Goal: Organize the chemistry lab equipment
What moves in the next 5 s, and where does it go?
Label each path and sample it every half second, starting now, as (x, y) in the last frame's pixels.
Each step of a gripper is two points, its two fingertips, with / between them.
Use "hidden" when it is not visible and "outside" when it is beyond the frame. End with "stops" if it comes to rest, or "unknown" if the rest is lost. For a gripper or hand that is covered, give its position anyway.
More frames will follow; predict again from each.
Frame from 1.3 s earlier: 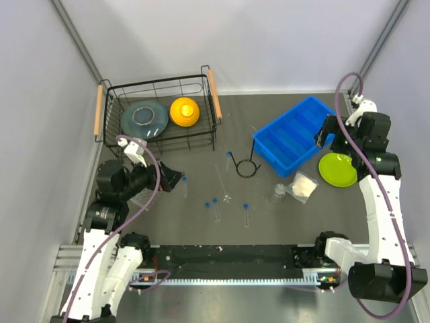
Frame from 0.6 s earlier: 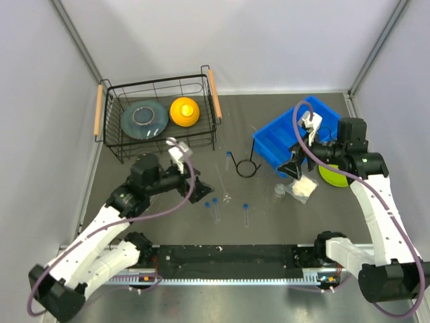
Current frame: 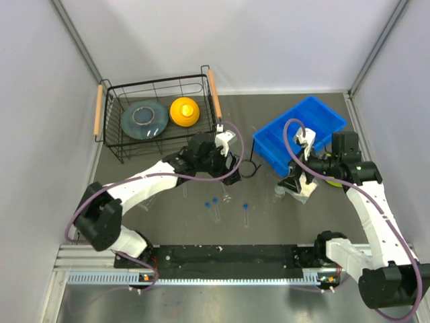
black wire tripod stand: (246, 163) (246, 163) (247, 163) (248, 164) (255, 169) (262, 169) (265, 166) (272, 152) (317, 113) (325, 111) (325, 115)
robot's left gripper: (226, 168)/(240, 178) (227, 163)/(239, 166) (232, 157)/(237, 158) (235, 157)/(235, 157) (237, 158)/(237, 158) (241, 167)/(241, 167) (245, 165)/(245, 165) (234, 161)/(242, 156) (185, 154)/(200, 151) (186, 162)/(202, 160) (188, 163)/(204, 161)
robot's right gripper: (277, 182)/(287, 164) (276, 182)/(285, 166) (275, 181)/(285, 165) (275, 182)/(284, 165) (275, 180)/(282, 160) (267, 181)/(271, 163) (261, 168)/(261, 167) (269, 154)/(269, 154) (316, 108)/(316, 108) (323, 109)/(323, 109) (321, 114)/(322, 114)

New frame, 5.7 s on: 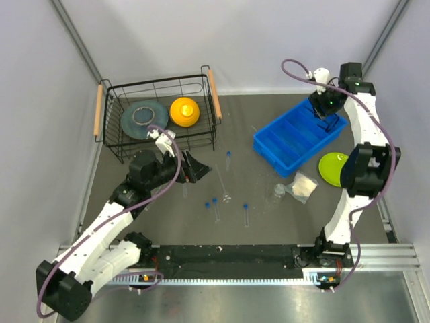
small clear glass flask: (279, 192) (279, 192) (279, 192) (279, 192) (279, 192) (283, 183) (293, 158) (303, 134) (307, 128) stops
robot's left gripper: (197, 166)/(211, 168) (216, 179)/(231, 184) (188, 172)/(209, 177) (178, 174)/(200, 177) (176, 176)/(198, 179) (176, 176)/(197, 179) (176, 176)/(197, 179) (177, 177)/(199, 180) (178, 176)/(200, 179) stops
robot's right gripper: (316, 116)/(326, 109) (287, 159)/(295, 147) (282, 200)/(286, 178) (279, 198)/(282, 177) (276, 201)/(277, 183) (275, 198)/(277, 188) (282, 149)/(288, 141) (302, 128)/(310, 124) (304, 124)/(313, 123) (299, 130)/(314, 129) (301, 126)/(318, 124)

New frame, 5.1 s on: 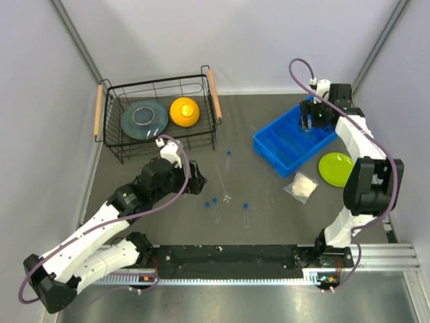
blue-capped test tube: (185, 187) (185, 187) (185, 187) (185, 187) (185, 187) (185, 187) (185, 187) (190, 184) (201, 179) (236, 165) (251, 163)
robot's left gripper: (183, 176)/(205, 179) (202, 173)/(222, 175) (191, 180)/(209, 182) (179, 186)/(195, 187) (180, 187)/(194, 188) (180, 192)/(192, 192) (186, 191)/(190, 191) (188, 192)/(189, 192) (203, 184)/(205, 184) (238, 171)/(239, 171) (254, 170)/(255, 170)
robot's right gripper: (301, 124)/(318, 121) (287, 144)/(300, 134) (281, 162)/(290, 152) (279, 165)/(288, 155) (279, 169)/(287, 158) (278, 170)/(287, 159) (278, 170)/(286, 159) (278, 172)/(286, 161) (273, 172)/(279, 159) (263, 173)/(267, 163) (259, 162)/(263, 155)

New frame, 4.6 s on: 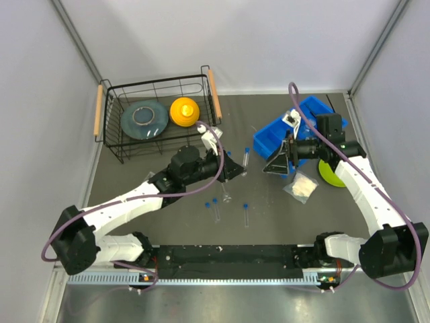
blue-capped test tube: (245, 161) (253, 163) (258, 164) (259, 163) (260, 163) (260, 163) (262, 164) (263, 172) (254, 189) stops
robot's left gripper: (245, 168)/(246, 169) (255, 169)/(256, 169) (259, 170)/(260, 170) (259, 167)/(260, 168) (260, 167)/(261, 167) (251, 167)/(261, 168) (236, 165)/(249, 168) (190, 168)/(210, 167) (226, 177)/(237, 176) (238, 182)/(246, 180) (243, 184)/(249, 183)
robot's right gripper: (262, 169)/(266, 160) (257, 162)/(261, 157) (253, 159)/(256, 156) (253, 158)/(254, 158) (253, 158)/(253, 158) (254, 158)/(254, 158) (255, 160)/(255, 159) (258, 169)/(259, 168) (247, 190)/(247, 189) stops

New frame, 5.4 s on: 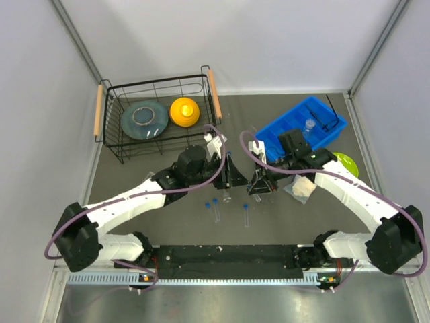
blue-capped test tube: (253, 192) (254, 193) (242, 191) (230, 190) hidden hidden hidden hidden hidden hidden hidden
robot's left gripper: (246, 183)/(250, 183) (248, 185)/(249, 185) (245, 187)/(246, 187) (221, 182)/(222, 182) (156, 167)/(158, 167) (141, 168)/(143, 167) (144, 166)/(145, 166) (144, 166)/(145, 166) (144, 168)/(146, 168) (143, 171)/(147, 169) (134, 170)/(149, 164)
robot's right gripper: (247, 192)/(247, 191) (248, 193)/(248, 192) (247, 195)/(247, 188) (249, 197)/(249, 180) (256, 197)/(258, 181) stops

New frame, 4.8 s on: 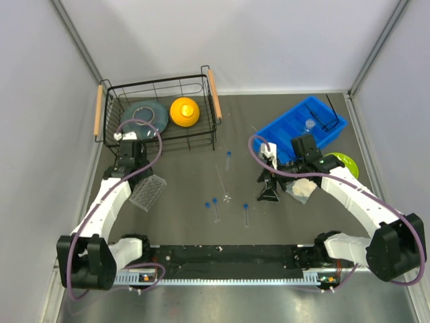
long-stemmed glass funnel: (222, 183) (222, 183) (222, 183) (222, 183) (223, 183) (223, 183) (225, 180) (225, 173) (273, 142) (287, 133) (293, 131)
robot's left gripper: (140, 173)/(147, 170) (130, 163)/(152, 154) (163, 175)/(178, 170) (166, 179)/(180, 175) (155, 177)/(171, 172) (154, 177)/(171, 173) (154, 177)/(171, 173) (158, 176)/(173, 172) (161, 174)/(176, 170) (165, 176)/(179, 172) (165, 176)/(179, 173)
robot's right gripper: (256, 198)/(258, 181) (249, 193)/(252, 177) (239, 197)/(247, 183) (230, 184)/(235, 167) (221, 187)/(228, 178) (222, 188)/(226, 184) (226, 184)/(226, 183) (225, 174)/(226, 174) (272, 144)/(272, 144) (290, 131)/(290, 130) (293, 134)/(294, 133)

